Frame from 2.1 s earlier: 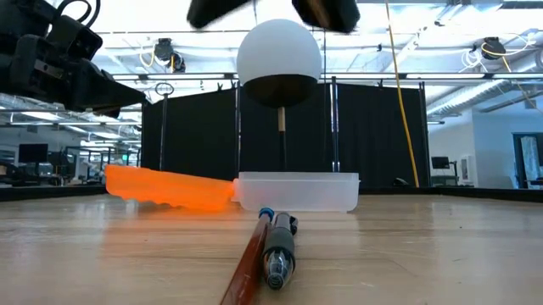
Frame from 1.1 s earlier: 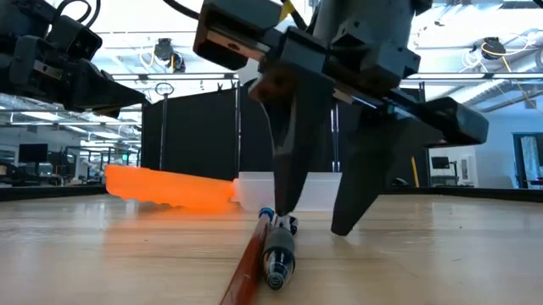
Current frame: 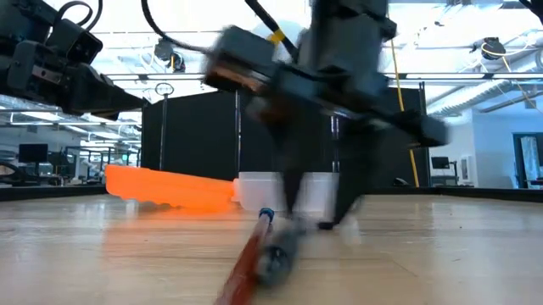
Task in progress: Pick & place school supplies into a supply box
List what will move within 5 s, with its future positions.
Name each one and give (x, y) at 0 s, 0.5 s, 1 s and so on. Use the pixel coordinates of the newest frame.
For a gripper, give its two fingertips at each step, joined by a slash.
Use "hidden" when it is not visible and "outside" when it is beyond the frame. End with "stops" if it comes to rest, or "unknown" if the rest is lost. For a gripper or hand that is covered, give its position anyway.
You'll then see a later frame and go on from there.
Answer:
black pen: (282, 249) (343, 247) (404, 246) (465, 244) (449, 241) (432, 239) (416, 236) (339, 121) (290, 123) hidden hidden
small black piece: (326, 225) (349, 226) (373, 227) (396, 228) stops
robot's right gripper: (320, 230)/(360, 235) (407, 240)/(431, 236) (383, 211)/(415, 212) (424, 146)/(492, 175) outside outside outside (363, 130)/(369, 133) (273, 79)/(277, 81) (282, 173)/(286, 175) (287, 186)/(296, 191)

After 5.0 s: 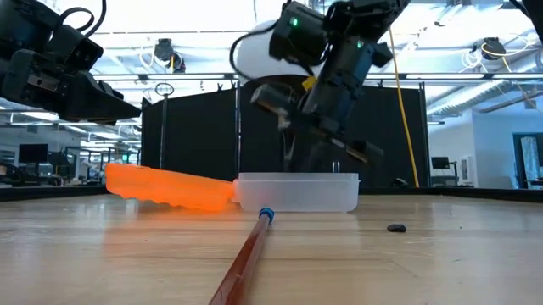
robot's left gripper: (141, 110)/(140, 109) (140, 112)/(140, 112) (140, 112)/(140, 112) (140, 112)/(140, 112) (140, 112)/(140, 112) (140, 112)/(140, 112) (140, 113)/(140, 113) (146, 101)/(145, 101) (142, 96)/(141, 96) (131, 130)/(131, 129) (142, 135)/(142, 135)
robot's right gripper: (286, 183)/(296, 187) (281, 93)/(288, 100) outside outside outside outside (288, 8)/(290, 15) (322, 101)/(322, 101) (357, 112)/(357, 112) (394, 76)/(394, 76) (450, 74)/(450, 74)

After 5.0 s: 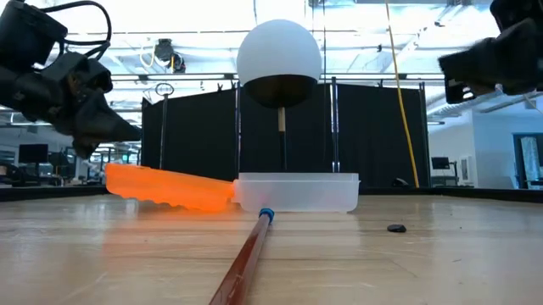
red pencil with blue end: (244, 263) (244, 263) (244, 263) (244, 263) (244, 263) (244, 263) (244, 263) (220, 259) (123, 226) (136, 121) (264, 92)
robot's left gripper: (142, 136)/(142, 135) (167, 73)/(167, 72) (216, 6)/(216, 5) (237, 5)/(237, 5) (248, 181)/(255, 180) (253, 184)/(296, 179) (243, 217)/(288, 216) (249, 234)/(291, 233) (268, 234)/(272, 234) (289, 131)/(293, 129) (310, 75)/(312, 74)
robot's right gripper: (449, 73)/(449, 73) (471, 58)/(471, 58) (462, 58)/(462, 58) (466, 43)/(466, 43) (508, 32)/(508, 32) (509, 35)/(509, 35) (510, 42)/(510, 42) stops

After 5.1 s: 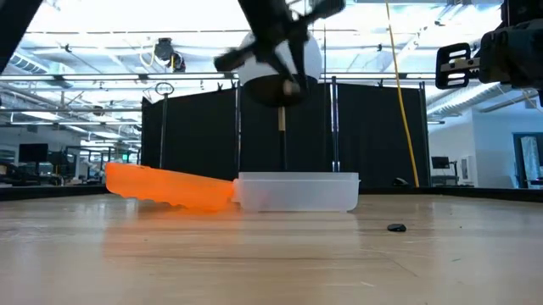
red pencil with blue end: (290, 86) (284, 154) hidden hidden hidden hidden hidden hidden hidden hidden hidden
robot's left gripper: (307, 91)/(309, 90) (298, 153)/(300, 152) (287, 169)/(289, 169) (281, 174)/(294, 172) (288, 89)/(301, 83) outside outside (146, 63)/(146, 63) (135, 87)/(135, 87) (125, 74)/(125, 74) (125, 75)/(125, 74)
robot's right gripper: (510, 45)/(510, 45) (510, 46)/(510, 46) (510, 44)/(510, 44) (511, 48)/(511, 48) (511, 51)/(511, 51) (492, 11)/(492, 11) (440, 25)/(440, 25) (416, 40)/(416, 40) (405, 77)/(405, 77) (417, 67)/(417, 67) (425, 70)/(425, 70)

